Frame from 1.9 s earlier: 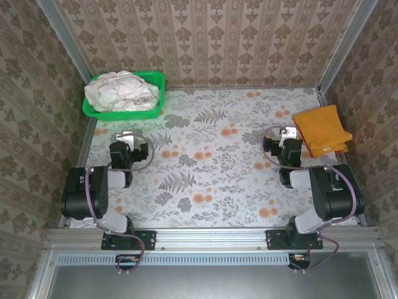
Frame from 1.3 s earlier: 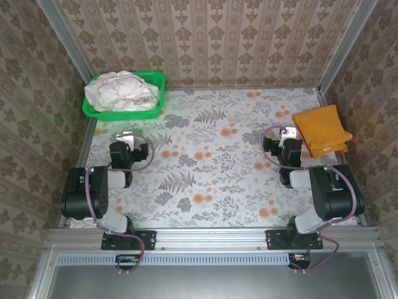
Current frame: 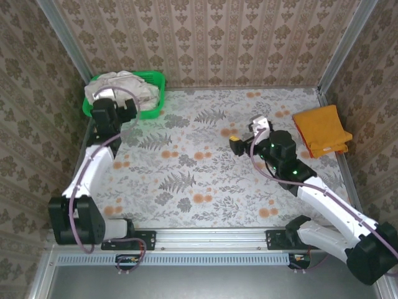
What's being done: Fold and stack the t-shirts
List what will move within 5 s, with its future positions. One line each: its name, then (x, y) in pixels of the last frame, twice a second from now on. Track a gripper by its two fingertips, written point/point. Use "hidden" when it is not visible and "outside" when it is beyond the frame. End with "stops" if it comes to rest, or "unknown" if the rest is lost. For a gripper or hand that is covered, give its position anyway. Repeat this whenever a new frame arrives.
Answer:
white t-shirt with red print: (123, 91) (123, 91) (123, 91) (124, 91) (128, 88) (133, 85) (139, 100) (150, 104) (160, 108) (179, 110) (230, 113)
robot's left gripper: (103, 107)/(127, 102) (101, 102)/(120, 92) (113, 107)/(124, 99) (120, 102)/(120, 102) (111, 55)/(111, 55) (112, 24)/(112, 24) (106, 5)/(106, 5) (129, 16)/(129, 16) (140, 26)/(140, 26) (130, 30)/(130, 30) (166, 33)/(167, 33)
robot's right gripper: (232, 135)/(254, 124) (204, 142)/(222, 124) (201, 147)/(218, 128) (202, 147)/(218, 127) (200, 146)/(217, 128) (199, 146)/(216, 130) (197, 148)/(213, 132) (193, 147)/(209, 132) (174, 128)/(182, 122) (201, 116)/(201, 116) (258, 90)/(258, 89)

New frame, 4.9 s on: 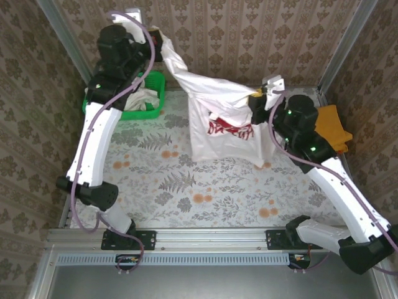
white t-shirt with red print: (224, 113) (249, 111) (227, 130) (202, 148) (202, 148) (202, 148) (202, 141) (203, 137) (200, 130) (200, 143) (201, 155)
robot's left gripper: (157, 32)/(157, 32) (187, 31)/(187, 31) (166, 73)/(166, 73) (146, 93)/(161, 82) (146, 143)/(164, 133) (157, 162)/(166, 155) (161, 154)/(161, 154) (144, 123)/(144, 123) (131, 101)/(131, 100) (136, 101)/(136, 101) (183, 121)/(186, 121)
robot's right gripper: (250, 92)/(250, 92) (271, 93)/(272, 93) (212, 141)/(213, 141) (174, 149)/(188, 140) (243, 149)/(257, 152) (247, 166)/(251, 168) (254, 144)/(254, 144) (262, 121)/(263, 121) (272, 108)/(272, 108) (267, 111)/(267, 111) (262, 127)/(262, 127)

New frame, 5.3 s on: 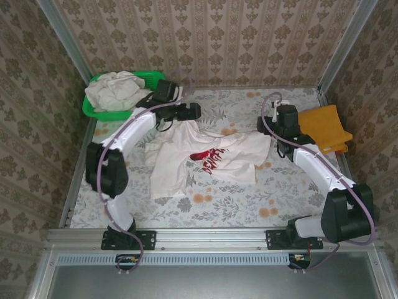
robot's left gripper: (178, 115)/(198, 113) (140, 141)/(154, 135) (159, 150)/(165, 148) (168, 145)/(168, 145) (166, 145)/(167, 144) (158, 155)/(168, 150) (144, 162)/(159, 151) (152, 160)/(161, 149) (159, 166)/(165, 154) (158, 159)/(158, 159) (147, 160)/(147, 160)
robot's right gripper: (262, 120)/(277, 120) (222, 138)/(240, 132) (217, 145)/(234, 138) (202, 160)/(217, 150) (162, 197)/(169, 179) (170, 192)/(170, 192) (172, 175)/(172, 175) (173, 174)/(173, 174) (173, 174)/(173, 174) (174, 179)/(176, 173) (211, 142)/(226, 145)

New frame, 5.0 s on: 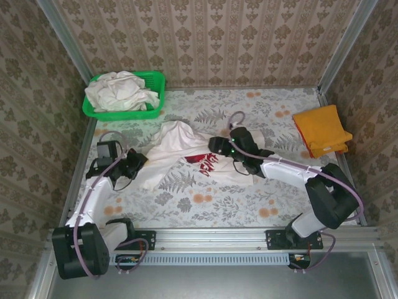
white t-shirt with red print: (198, 156) (196, 157) (196, 157) (195, 143) (193, 121) (192, 100) (195, 118) (198, 139) (201, 156) stops
robot's left gripper: (147, 160)/(147, 160) (146, 161)/(146, 161) (146, 161)/(146, 161) (136, 128)/(136, 128) (113, 57)/(114, 57) (115, 69)/(115, 69) (146, 168)/(146, 168) (140, 174)/(140, 174) (137, 174)/(137, 174) (135, 170)/(135, 170) (135, 171)/(135, 170)
robot's right gripper: (211, 142)/(225, 144) (248, 135)/(258, 139) (257, 134)/(258, 134) (260, 99)/(260, 99) (287, 25)/(287, 25) (285, 59)/(285, 59) (251, 172)/(262, 172) (256, 171)/(267, 175) (256, 182)/(258, 184) (257, 163)/(260, 166) (253, 184)/(256, 186)

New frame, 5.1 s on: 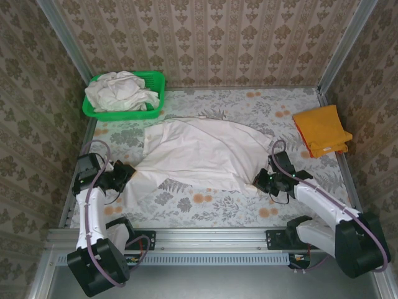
white t-shirt with red print: (201, 156) (202, 158) (202, 159) (202, 159) (202, 159) (196, 147) (188, 119) (189, 104) (197, 107) (208, 69) (212, 79)
robot's left gripper: (135, 171)/(135, 171) (134, 172)/(134, 172) (131, 174)/(131, 173) (131, 174)/(131, 173) (131, 174)/(131, 174) (118, 148)/(118, 148) (79, 80)/(79, 80) (52, 42)/(53, 42) (102, 35)/(102, 35) (126, 5)/(126, 5) (128, 55)/(128, 55)
robot's right gripper: (254, 184)/(254, 184) (255, 195)/(255, 195) (258, 198)/(268, 205) (253, 203)/(260, 212) (257, 204)/(257, 204) (268, 159)/(268, 159) (288, 78)/(288, 78) (329, 46)/(329, 46) (313, 47)/(313, 47) (321, 22)/(321, 22) (322, 64)/(322, 64)

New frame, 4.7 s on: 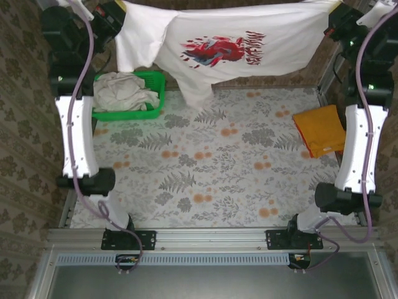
white t-shirt with red print: (211, 44) (213, 102) (213, 135) (213, 146) (213, 149) (213, 149) (214, 145) (215, 142) (215, 139) stops
robot's left gripper: (122, 4)/(122, 4) (146, 110)/(147, 109) (149, 164)/(149, 164) (144, 179)/(144, 178) (135, 173)/(150, 161) (160, 147)/(176, 140) (165, 155)/(181, 148) (169, 151)/(184, 143) (160, 144)/(179, 139) (151, 189)/(171, 187) (155, 200)/(169, 200)
robot's right gripper: (339, 5)/(339, 5) (302, 116)/(302, 116) (284, 181)/(284, 181) (286, 188)/(286, 189) (286, 172)/(296, 186) (258, 142)/(271, 149) (260, 128)/(271, 136) (259, 114)/(270, 123) (259, 113)/(271, 121) (261, 133)/(276, 139) (261, 137)/(275, 143)

